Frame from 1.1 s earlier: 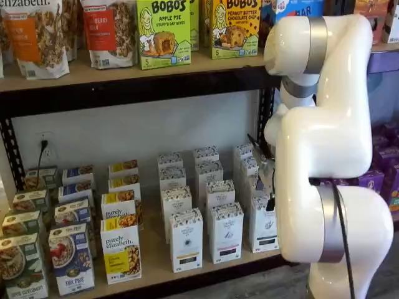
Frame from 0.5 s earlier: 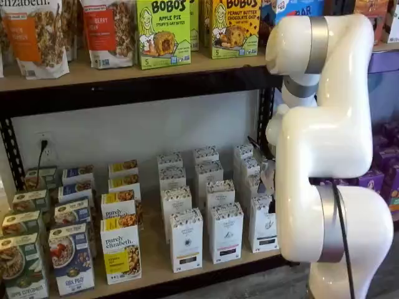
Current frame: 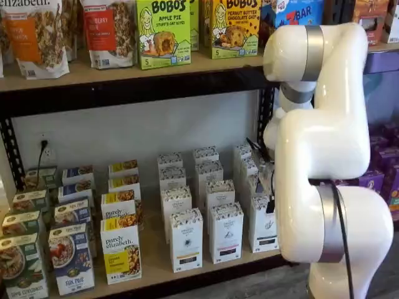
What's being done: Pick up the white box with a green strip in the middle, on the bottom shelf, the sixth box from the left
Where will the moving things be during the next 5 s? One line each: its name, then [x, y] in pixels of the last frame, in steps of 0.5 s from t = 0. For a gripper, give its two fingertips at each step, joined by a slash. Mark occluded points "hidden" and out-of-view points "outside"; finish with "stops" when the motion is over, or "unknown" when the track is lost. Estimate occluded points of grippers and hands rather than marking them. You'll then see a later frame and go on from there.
white box with green strip: [265, 224] [265, 224] [265, 224] [265, 224] [265, 224] [265, 224] [265, 224] [265, 224] [265, 226] [265, 234] [264, 242]
robot gripper: [269, 212]/[259, 192] [269, 212]/[258, 192] [271, 213]/[259, 194] [269, 219]/[259, 199] [268, 223]/[259, 203] [268, 224]/[259, 204] [268, 224]/[259, 206] [266, 222]/[260, 208] [265, 221]/[261, 211] [264, 228]/[260, 218] [263, 236]/[260, 225]

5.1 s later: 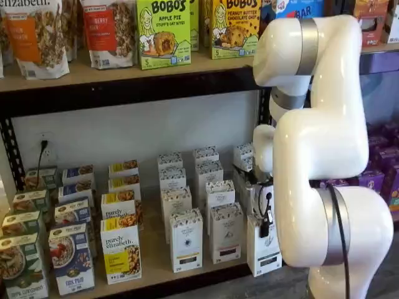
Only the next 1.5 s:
white box with green strip: [264, 244] [263, 244] [262, 234] [262, 223]
robot gripper: [263, 237]/[259, 226] [263, 236]/[259, 225] [263, 227]/[259, 215] [265, 216]/[260, 204]

